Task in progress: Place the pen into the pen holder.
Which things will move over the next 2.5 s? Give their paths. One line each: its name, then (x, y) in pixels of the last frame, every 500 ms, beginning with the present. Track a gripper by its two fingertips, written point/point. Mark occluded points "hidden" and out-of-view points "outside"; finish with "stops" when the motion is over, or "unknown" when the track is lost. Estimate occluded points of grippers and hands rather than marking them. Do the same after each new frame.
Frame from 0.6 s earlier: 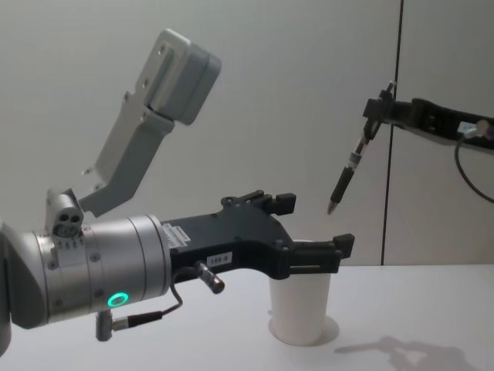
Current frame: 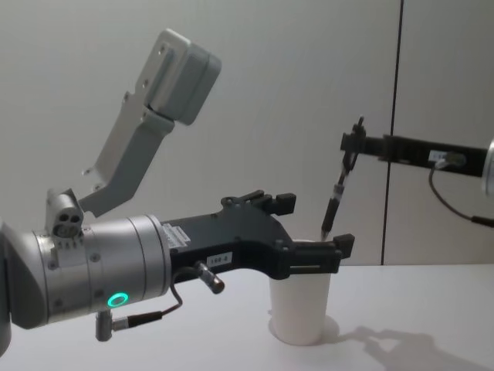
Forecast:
black and silver pen: (342, 182) (331, 215) (321, 249) (310, 283) stops
right gripper: (344, 143)/(349, 141) (331, 156)/(340, 156) (319, 170)/(330, 171) (306, 183)/(321, 185) (303, 182)/(325, 186) (302, 181)/(327, 186)

